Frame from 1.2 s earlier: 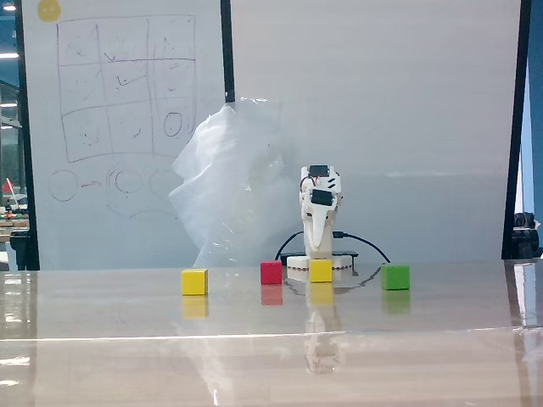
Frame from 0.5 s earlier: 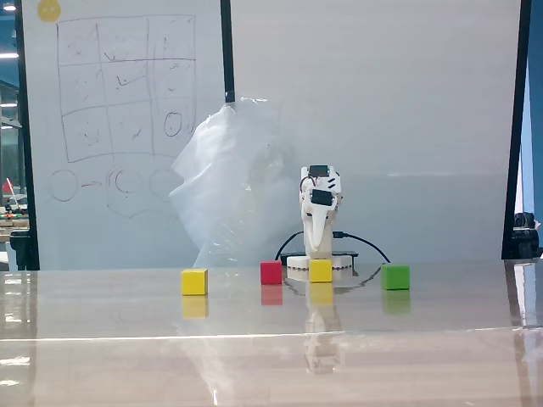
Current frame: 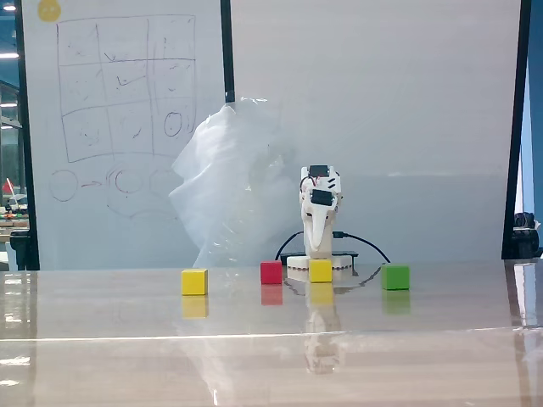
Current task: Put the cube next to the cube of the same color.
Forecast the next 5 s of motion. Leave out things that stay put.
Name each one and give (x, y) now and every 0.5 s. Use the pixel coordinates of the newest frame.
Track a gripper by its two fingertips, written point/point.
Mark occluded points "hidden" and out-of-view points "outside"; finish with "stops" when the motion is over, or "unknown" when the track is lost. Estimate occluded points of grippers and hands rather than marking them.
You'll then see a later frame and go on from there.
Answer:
yellow cube: (320, 270) (320, 270) (320, 270) (320, 270) (320, 270) (320, 270) (320, 270) (320, 270) (312, 238) (274, 198) (232, 220)
white robot gripper: (316, 248)/(316, 250) (316, 248)/(316, 250) (316, 248)/(316, 250) (316, 238)/(314, 241) (315, 224)/(314, 227) (318, 239)/(316, 243) (322, 261)/(319, 265) (321, 269)/(319, 269) (313, 239)/(312, 240) (273, 195)/(275, 198) (229, 220)/(234, 220)

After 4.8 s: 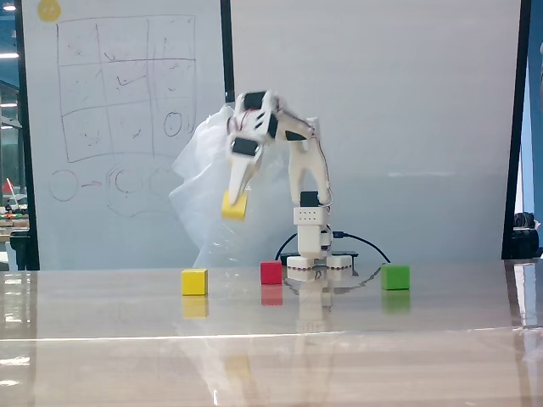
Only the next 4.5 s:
yellow cube: (234, 205) (228, 243) (225, 269) (224, 277) (222, 281) stops
white robot gripper: (232, 203)/(237, 205) (225, 244)/(230, 243) (222, 272)/(227, 269) (221, 280)/(227, 277) (215, 275)/(222, 274) (235, 217)/(242, 215) (296, 163)/(297, 167) (328, 176)/(326, 183) (327, 227)/(325, 231) (327, 247)/(325, 250)

